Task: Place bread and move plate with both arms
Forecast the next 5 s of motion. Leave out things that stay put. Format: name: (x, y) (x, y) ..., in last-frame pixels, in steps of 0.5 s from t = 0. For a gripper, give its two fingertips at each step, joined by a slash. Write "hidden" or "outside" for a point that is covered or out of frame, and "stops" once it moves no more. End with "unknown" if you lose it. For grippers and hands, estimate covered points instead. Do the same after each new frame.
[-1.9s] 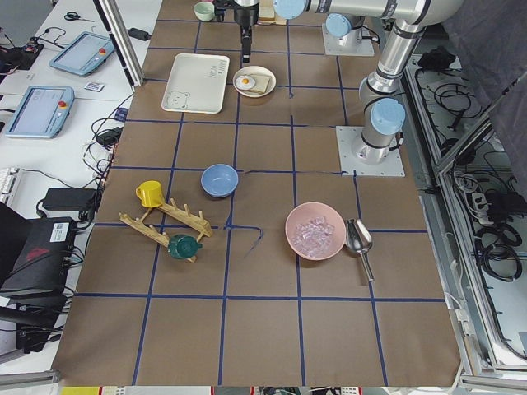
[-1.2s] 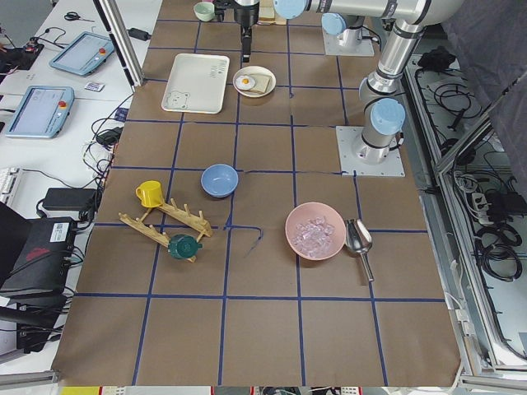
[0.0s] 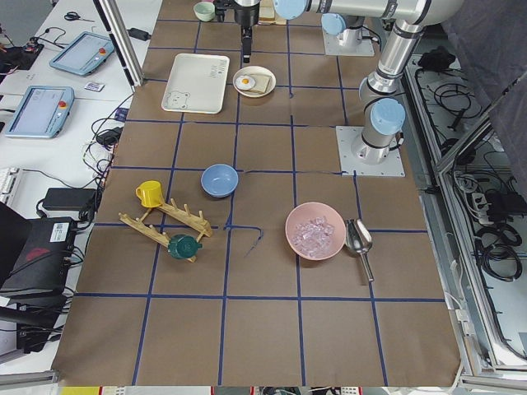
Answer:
plain bread slice: (265, 12) (265, 12) (265, 12) (265, 12) (265, 12) (265, 12) (266, 12) (261, 17) (254, 25) (246, 33) (246, 49)
robot's right gripper: outside outside (258, 1)/outside (261, 7)/(259, 3) (262, 9)/(260, 5) (263, 9)/(262, 8) (266, 7)/(266, 6) outside outside (247, 14)/(247, 14) (249, 43)/(249, 43)

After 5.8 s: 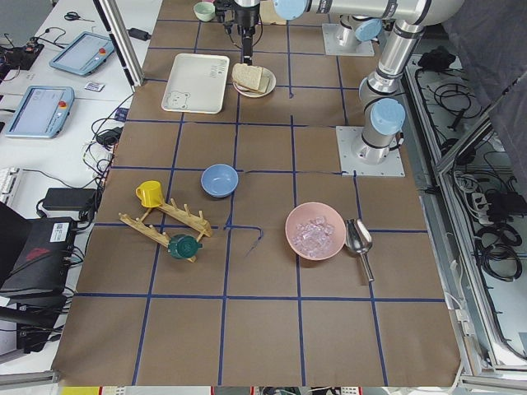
round cream plate: (254, 81) (254, 81) (254, 81) (254, 81) (254, 81) (254, 81) (254, 81) (254, 81) (254, 81) (253, 81) (239, 73)
robot's left gripper: (247, 64)/(245, 47) (247, 64)/(245, 47) (247, 64)/(246, 47) (248, 66)/(246, 49) (248, 74)/(246, 57) (250, 98)/(244, 81) (257, 104)/(252, 89) (256, 106)/(252, 93) (254, 104)/(252, 96) (252, 99)/(252, 97) (248, 90)/(248, 90)
robot's right gripper: (250, 65)/(250, 65) (252, 68)/(252, 68) (241, 57)/(238, 53) (235, 16)/(231, 7) outside outside stops

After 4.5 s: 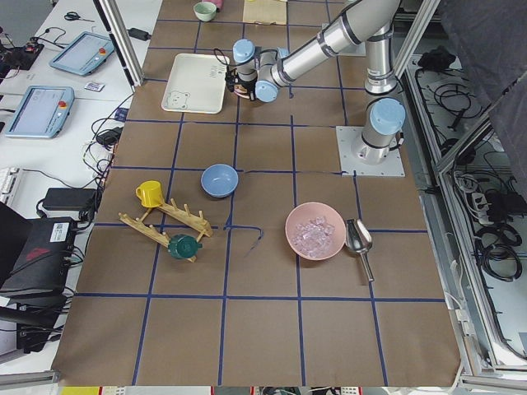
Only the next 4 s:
plain bread slice: hidden hidden (221, 63) (213, 67) (203, 74) (194, 80) stops
round cream plate: (254, 81) (240, 73) (226, 65) (216, 68) (207, 75) (198, 81) stops
robot's left gripper: (252, 99)/(252, 98) (248, 91)/(248, 90) (234, 81)/(234, 80) (208, 81)/(208, 80) (200, 93)/(200, 92) (202, 99)/(201, 92) (209, 86)/(204, 68) (234, 62)/(228, 43) (256, 58)/(253, 40)

